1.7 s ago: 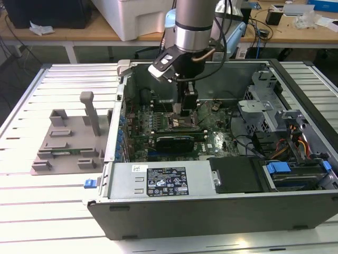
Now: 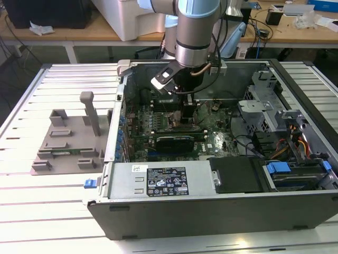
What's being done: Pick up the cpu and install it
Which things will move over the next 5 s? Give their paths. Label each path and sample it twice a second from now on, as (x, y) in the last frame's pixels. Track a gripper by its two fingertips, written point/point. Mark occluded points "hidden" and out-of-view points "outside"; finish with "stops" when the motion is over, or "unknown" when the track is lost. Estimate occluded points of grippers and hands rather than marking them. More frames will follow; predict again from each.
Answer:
gripper: (183, 122)/(181, 111) (183, 124)/(181, 113) (183, 124)/(181, 114) (182, 125)/(180, 115) (182, 126)/(180, 115) (182, 126)/(180, 116) (182, 126)/(180, 115) (183, 126)/(180, 114) (182, 122)/(181, 112) (181, 120)/(180, 116) (180, 120)/(180, 119)

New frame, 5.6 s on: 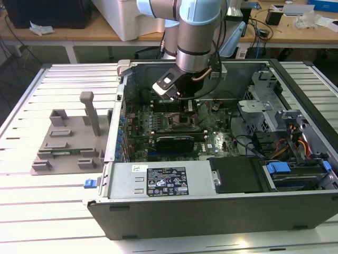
gripper: (183, 121)/(183, 121) (185, 115)/(185, 114) (186, 103)/(186, 103) (187, 96)/(187, 96) (187, 96)/(187, 96) (194, 96)/(193, 95) (204, 96)/(203, 95) (215, 97)/(215, 97) (216, 103)/(216, 103) (214, 105)/(214, 105) (209, 105)/(209, 105)

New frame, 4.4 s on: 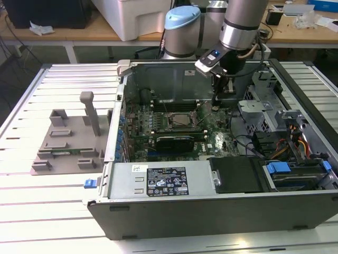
metal CPU socket retention frame: (202, 113) (200, 112) (195, 111) (190, 112) (185, 116) (183, 119) stops
gripper: (214, 105)/(214, 105) (210, 105)/(210, 105) (202, 106)/(202, 105) (194, 106)/(194, 106) (179, 109)/(179, 109) (172, 114)/(172, 114) (170, 118)/(170, 118) (174, 118)/(174, 118) (175, 116)/(175, 116) (183, 112)/(183, 112) (184, 104)/(184, 104)

